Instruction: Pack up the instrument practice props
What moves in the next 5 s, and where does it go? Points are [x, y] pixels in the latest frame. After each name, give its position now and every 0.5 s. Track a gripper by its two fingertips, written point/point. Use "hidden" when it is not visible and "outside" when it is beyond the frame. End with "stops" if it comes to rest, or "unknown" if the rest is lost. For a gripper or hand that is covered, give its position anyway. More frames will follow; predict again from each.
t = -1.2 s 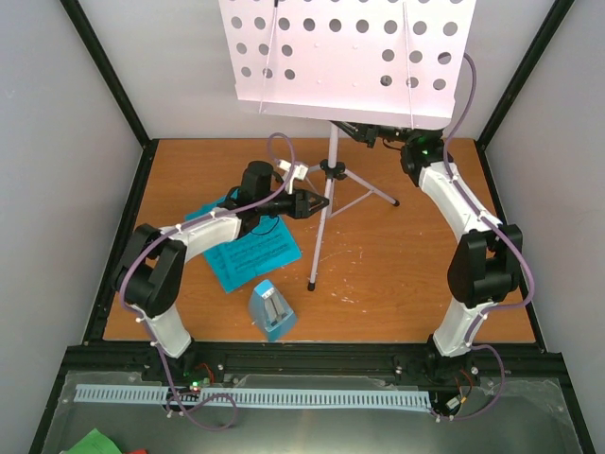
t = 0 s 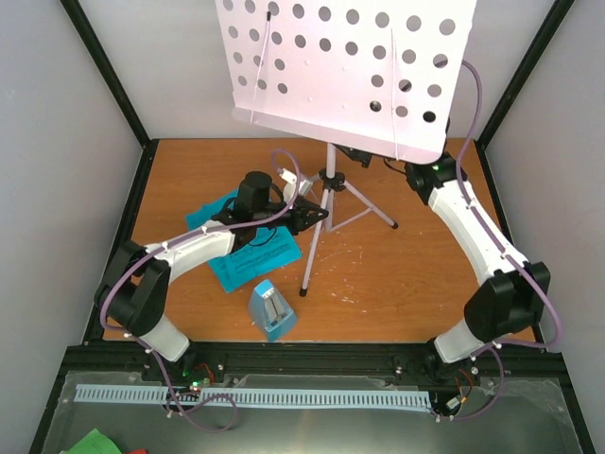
white perforated tripod music stand: [344, 121] [359, 130] [369, 131] [368, 135] [357, 143] [352, 172] [353, 194] [351, 210] [350, 218] [347, 220] [345, 219]
robot's left gripper: [324, 210]/[326, 212] [333, 214]/[335, 218] [341, 219]/[343, 222] [348, 217]/[350, 221] [340, 228]/[342, 230] [334, 242]/[337, 243] [329, 250]/[333, 251] [326, 253]/[330, 254] [327, 255]/[331, 256] [322, 247]/[326, 247] [324, 233]/[336, 234]
robot's right gripper: [324, 135]/[328, 128] [332, 159]/[336, 152] [339, 169]/[344, 162] [345, 167]/[350, 160] [337, 165]/[341, 163] [336, 185]/[340, 186] [338, 203]/[342, 205] [337, 214]/[340, 217] [338, 218]/[342, 221] [334, 225]/[342, 229] [339, 227]/[353, 231]

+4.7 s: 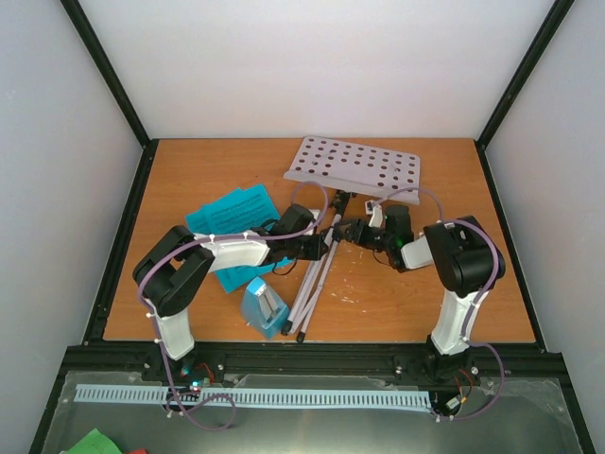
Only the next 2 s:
robot's left gripper: [322, 247]/[326, 247] [324, 224]/[343, 226] [292, 151]/[319, 158] [142, 189]/[167, 176] [131, 244]/[159, 227]
robot's right gripper: [334, 226]/[344, 231] [343, 224]/[358, 226] [373, 172]/[401, 173] [428, 189]/[462, 199] [427, 222]/[462, 231]

